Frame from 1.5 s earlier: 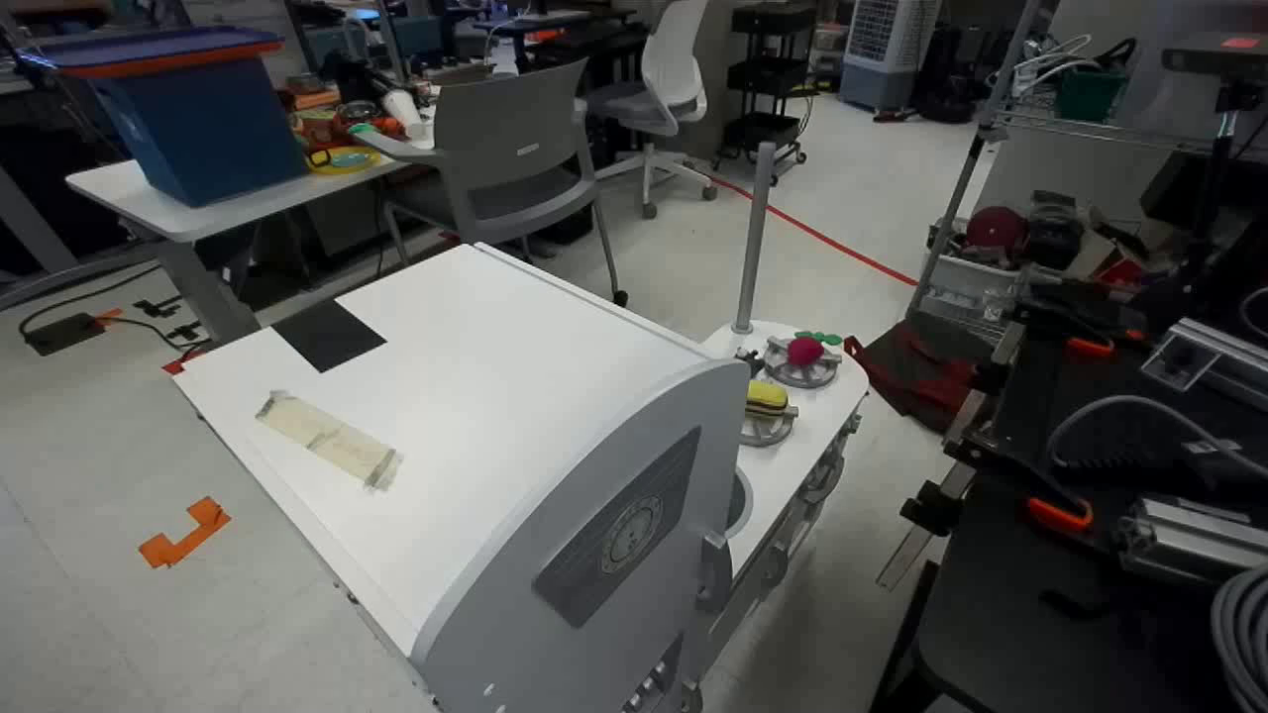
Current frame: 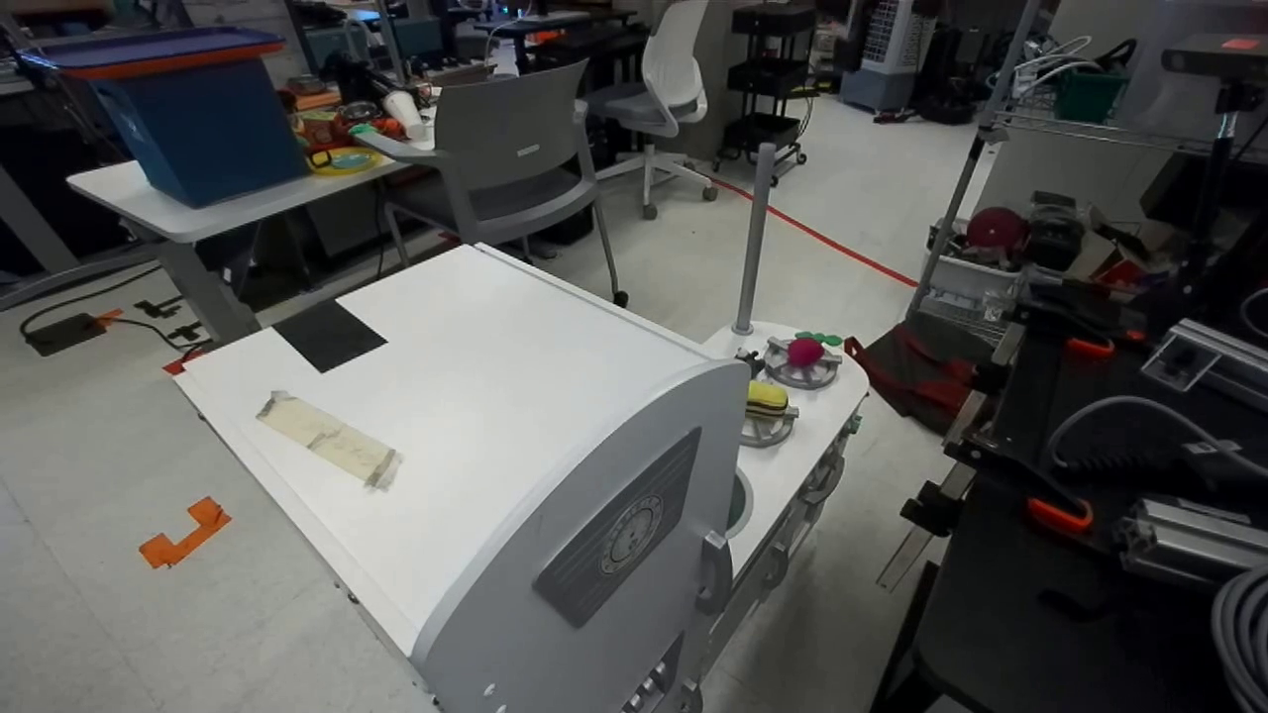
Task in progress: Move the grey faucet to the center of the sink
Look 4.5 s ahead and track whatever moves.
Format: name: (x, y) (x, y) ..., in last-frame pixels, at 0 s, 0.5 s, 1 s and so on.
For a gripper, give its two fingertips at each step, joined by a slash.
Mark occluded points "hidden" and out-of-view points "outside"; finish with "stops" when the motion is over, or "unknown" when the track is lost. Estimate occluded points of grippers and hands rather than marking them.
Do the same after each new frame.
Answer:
gripper: (916, 17)/(845, 66) (813, 187)/(760, 225) (753, 296)/(705, 327) (722, 344)/(681, 376) (691, 371)/(655, 406) (663, 398)/(640, 428) (657, 435)/(652, 443) (653, 442)/(652, 444) (664, 426)/(642, 452) (738, 422)/(697, 466)

